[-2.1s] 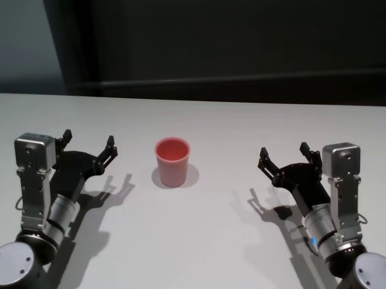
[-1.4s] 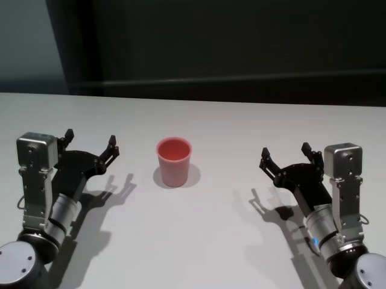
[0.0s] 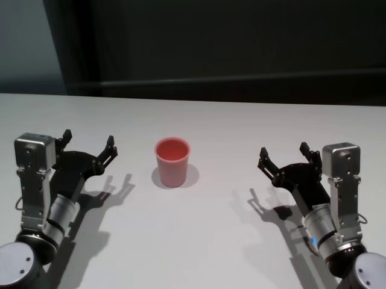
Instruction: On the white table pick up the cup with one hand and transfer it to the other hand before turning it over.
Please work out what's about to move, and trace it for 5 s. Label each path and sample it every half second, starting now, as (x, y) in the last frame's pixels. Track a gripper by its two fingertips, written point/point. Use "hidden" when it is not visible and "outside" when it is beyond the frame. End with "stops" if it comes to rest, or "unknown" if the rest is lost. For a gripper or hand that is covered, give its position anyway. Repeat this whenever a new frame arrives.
robot's left gripper: (71, 132)/(110, 138) (71, 132)/(110, 138) (71, 132)/(110, 138) (72, 131)/(111, 138) (75, 124)/(113, 134) (71, 108)/(108, 125) (85, 92)/(117, 120) (114, 93)/(135, 130) (141, 106)/(149, 148) (157, 117)/(153, 158) (168, 132)/(156, 169)

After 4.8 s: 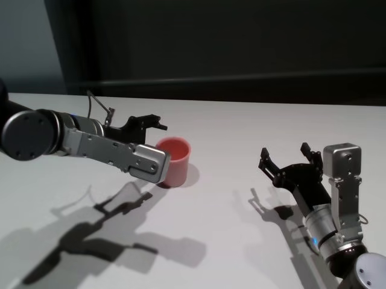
pink cup: (173, 162) (173, 162) (173, 162) (173, 162) (173, 162) (173, 162) (173, 164) (173, 166) (174, 165) (175, 163) (185, 151)
robot's left gripper: (164, 126)/(155, 165) (171, 138)/(156, 173) (172, 143)/(153, 176) (175, 148)/(154, 179) (179, 151)/(157, 181) (179, 155)/(160, 181) (177, 163)/(165, 180) (174, 171)/(169, 178) (169, 175)/(168, 178) (171, 173)/(169, 175) (182, 166)/(181, 168)

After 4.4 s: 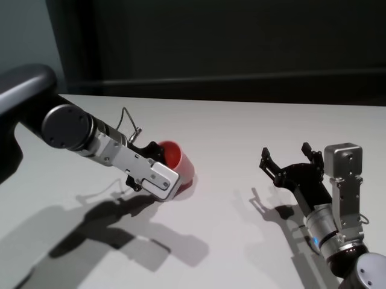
pink cup: (174, 164) (184, 152) (196, 142) (207, 130) (210, 96) (223, 81) (239, 78) (248, 79) (250, 80) stops
robot's left gripper: (170, 173)/(169, 176) (181, 166)/(180, 169) (196, 158)/(196, 161) (209, 142)/(209, 145) (217, 113)/(218, 115) (228, 95)/(229, 97) (243, 91)/(244, 94) (253, 92)/(254, 95) (257, 93)/(258, 96) stops
robot's right gripper: (265, 148)/(303, 144) (265, 148)/(303, 144) (265, 148)/(303, 144) (265, 148)/(303, 144) (265, 148)/(303, 144) (265, 148)/(303, 144) (265, 148)/(303, 144) (265, 148)/(303, 144) (265, 148)/(303, 144) (263, 146)/(301, 142) (261, 134)/(299, 129)

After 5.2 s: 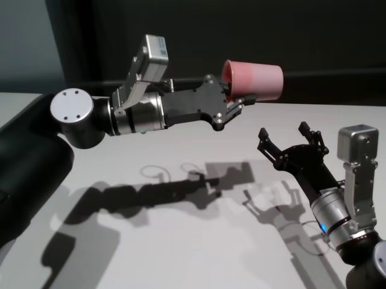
robot's right gripper: (263, 129)/(300, 125) (281, 114)/(311, 118) (296, 101)/(313, 113) (305, 90)/(309, 105) (309, 79)/(303, 97) (303, 69)/(294, 88) (295, 63)/(284, 81) (285, 61)/(274, 80) (276, 61)/(265, 80) (272, 62)/(260, 81) (269, 63)/(259, 81)

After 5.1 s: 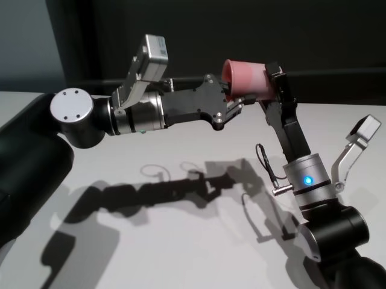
robot's left gripper: (256, 94)/(256, 96) (256, 94)/(256, 96) (256, 94)/(256, 96) (256, 94)/(256, 96) (256, 93)/(257, 97) (257, 88)/(261, 101) (256, 81)/(264, 109) (254, 77)/(264, 114) (244, 79)/(256, 118) (217, 85)/(232, 122) (184, 82)/(205, 114)

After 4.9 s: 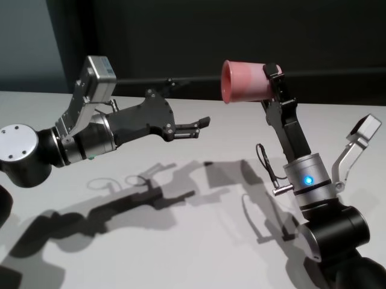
pink cup: (251, 82) (251, 82) (250, 82) (250, 82) (250, 82) (251, 82) (250, 82) (249, 82) (249, 83) (230, 91) (221, 103)
robot's left gripper: (190, 83)/(210, 117) (159, 76)/(186, 104) (130, 75)/(164, 96) (113, 87)/(149, 102) (103, 106)/(139, 115) (98, 120)/(135, 127) (98, 124)/(134, 131) stops
robot's right gripper: (267, 65)/(259, 79) (267, 65)/(259, 79) (267, 65)/(259, 79) (267, 65)/(259, 79) (267, 65)/(259, 79) (267, 65)/(259, 79) (267, 65)/(259, 79) (267, 65)/(259, 79) (263, 66)/(257, 80) (243, 72)/(245, 83) (223, 85)/(235, 90)

